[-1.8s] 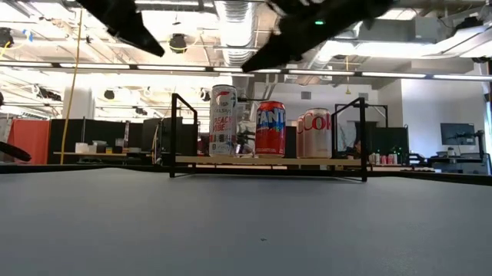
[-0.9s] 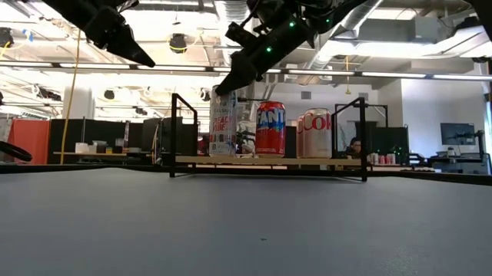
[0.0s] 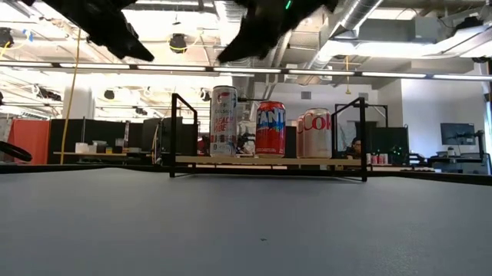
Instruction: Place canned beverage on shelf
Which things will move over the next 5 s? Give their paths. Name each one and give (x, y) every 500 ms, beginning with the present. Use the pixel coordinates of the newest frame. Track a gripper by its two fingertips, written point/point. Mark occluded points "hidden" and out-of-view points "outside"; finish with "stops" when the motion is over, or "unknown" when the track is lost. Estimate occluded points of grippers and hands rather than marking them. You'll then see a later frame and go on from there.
silver Diet Coke can: hidden hidden hidden hidden hidden hidden hidden hidden (86, 76) (246, 69) (283, 88)
robot's left gripper: (154, 62)/(154, 62) outside outside outside outside outside outside outside (125, 67)/(60, 54) (260, 57)/(248, 47) (315, 79)/(316, 76)
robot's right gripper: (214, 71)/(214, 71) (226, 15)/(226, 15) (194, 33)/(194, 33) outside outside outside outside outside (317, 14)/(317, 14) (355, 67)/(355, 67) (369, 94)/(369, 94)

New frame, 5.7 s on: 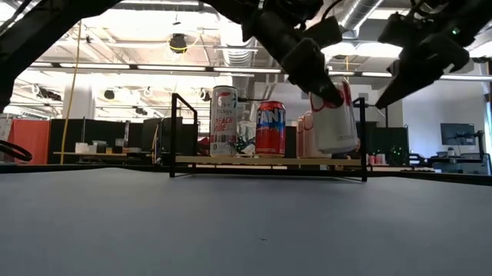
silver Diet Coke can: (334, 115) (322, 132) (313, 146) stops
robot's left gripper: (336, 106)/(335, 105) (325, 124)/(322, 122) (325, 129)/(320, 129) (332, 103)/(328, 102) (253, 57)/(253, 54) (173, 40)/(171, 31) (133, 35)/(124, 17) (138, 79)/(131, 65) (136, 93)/(129, 82) stops
robot's right gripper: (371, 115)/(371, 115) (362, 106)/(362, 106) (362, 108)/(362, 108) (357, 105)/(357, 105) (331, 91)/(331, 91) (316, 85)/(316, 85) (314, 82)/(314, 82) (312, 79)/(312, 81) (317, 64)/(317, 78) (311, 101)/(312, 111) (306, 107)/(309, 117)

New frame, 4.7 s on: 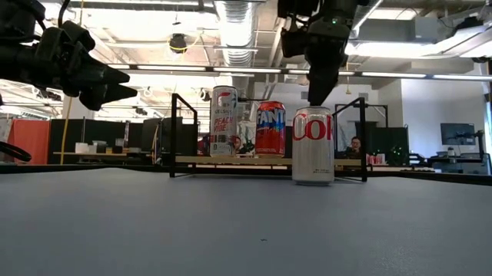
silver Diet Coke can: (313, 146) (313, 146) (312, 146) (316, 123) (326, 123) (330, 126) (328, 129) stops
robot's right gripper: (307, 106)/(308, 115) (308, 121)/(310, 128) (306, 127)/(307, 133) (311, 105)/(309, 112) (324, 105)/(321, 109) (328, 111)/(325, 114) (323, 114)/(322, 117) (324, 114)/(323, 118) (323, 114)/(322, 118) (323, 114)/(322, 118) (314, 89)/(314, 94)

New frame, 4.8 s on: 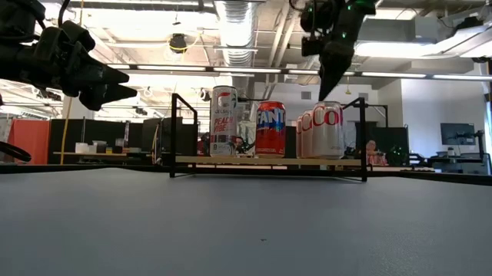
robot's right gripper: (319, 105)/(318, 109) (319, 65)/(317, 78) (344, 24)/(331, 49) (369, 45)/(354, 63) (373, 102)/(372, 103) (369, 121)/(369, 122) stops

